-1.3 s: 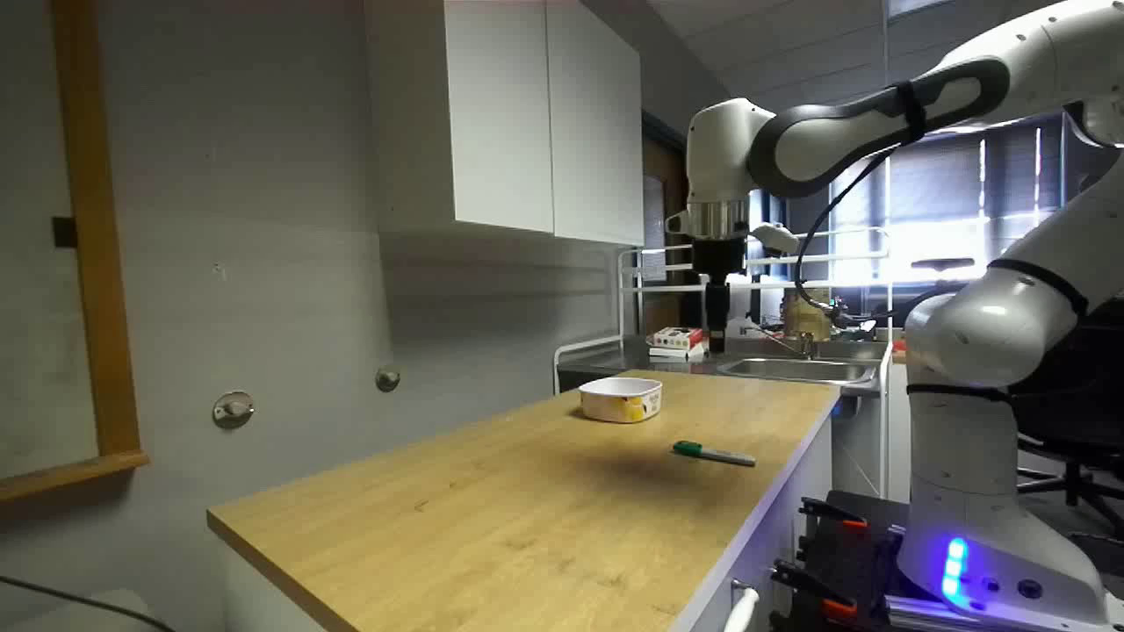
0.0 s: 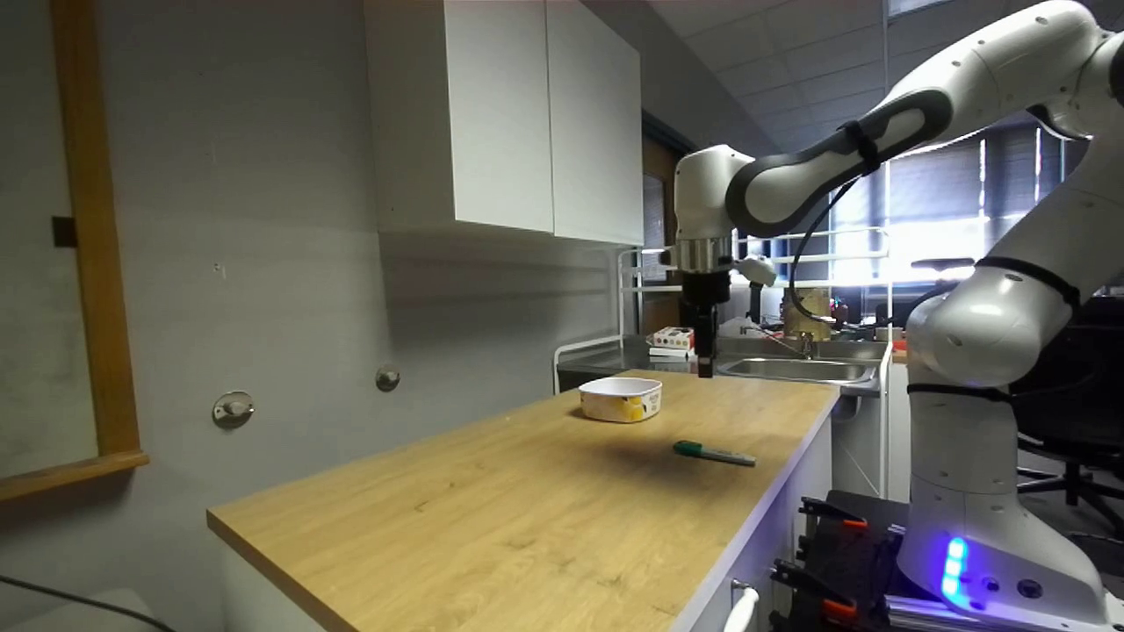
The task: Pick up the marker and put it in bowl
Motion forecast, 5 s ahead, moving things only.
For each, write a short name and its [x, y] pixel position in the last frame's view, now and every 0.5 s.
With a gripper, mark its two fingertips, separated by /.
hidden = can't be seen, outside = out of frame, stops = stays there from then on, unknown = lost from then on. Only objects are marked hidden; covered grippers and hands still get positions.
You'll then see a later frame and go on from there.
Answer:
green-capped marker: [715, 453] [715, 453] [715, 453] [716, 451] [715, 442] [711, 435] [702, 422] [683, 372] [650, 335] [610, 311] [583, 298]
gripper: [707, 358]/[703, 375] [705, 402]/[699, 420] [712, 436]/[707, 455] [714, 447]/[709, 462] [713, 456]/[712, 459] [712, 455]/[712, 455] [698, 441]/[698, 441] [682, 397]/[682, 397] [648, 333]/[648, 333] [596, 310]/[596, 311] [581, 312]/[581, 312]

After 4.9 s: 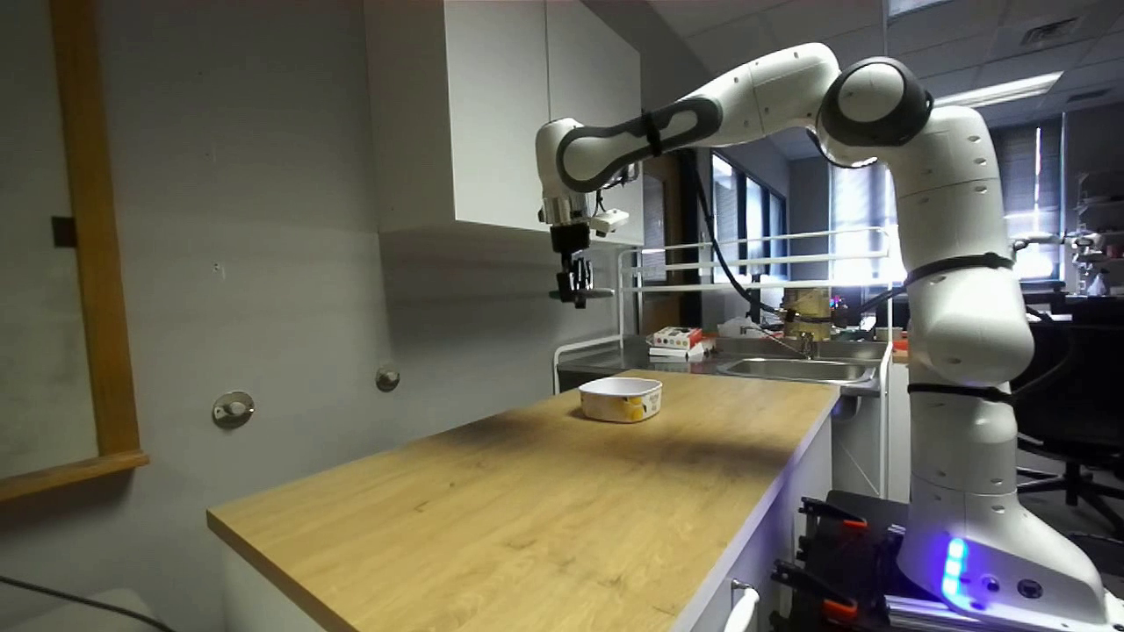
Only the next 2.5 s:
green-capped marker: [581, 293] [593, 313] [609, 335] [614, 362] [616, 377] hidden
gripper: [581, 309]/[581, 309] [594, 325]/[594, 325] [612, 348]/[612, 348] [616, 377]/[616, 378] [623, 392]/[621, 395] [623, 383]/[615, 394]

